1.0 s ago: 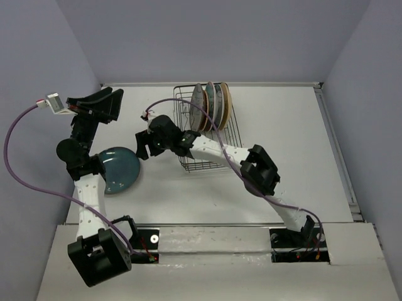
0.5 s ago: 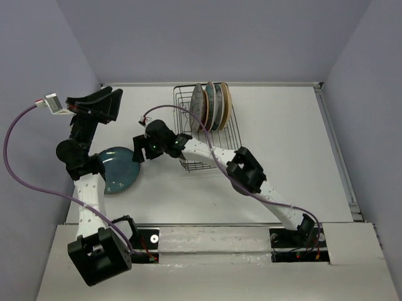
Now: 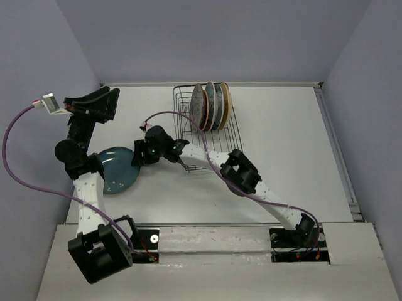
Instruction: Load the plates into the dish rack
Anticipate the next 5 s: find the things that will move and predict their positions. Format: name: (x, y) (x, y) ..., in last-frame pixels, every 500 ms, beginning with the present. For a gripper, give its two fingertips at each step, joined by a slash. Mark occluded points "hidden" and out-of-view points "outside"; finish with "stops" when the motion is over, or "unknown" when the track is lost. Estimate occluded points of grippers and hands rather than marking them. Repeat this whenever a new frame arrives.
dark teal plate: (117, 170) (115, 171) (117, 173) (123, 157) (148, 131) (189, 89) (188, 87) hidden hidden (187, 108) (187, 108)
robot's left gripper: (107, 86)/(116, 88) (105, 86)/(114, 87) (103, 86)/(113, 87) (101, 86)/(108, 88) (100, 93)/(99, 90) (99, 93)/(99, 91) (99, 93)/(99, 91) (99, 93)/(99, 90) (99, 93)/(99, 90) (101, 93)/(101, 90) (132, 93)/(137, 92)
robot's right gripper: (132, 166)/(140, 164) (133, 170)/(134, 170) (136, 166)/(136, 166) (141, 151)/(141, 150) (162, 123)/(162, 123) (203, 91)/(203, 91) (204, 87)/(204, 87) (200, 90)/(200, 90) (191, 103)/(196, 103) (182, 98)/(205, 97) (234, 116)/(259, 115)

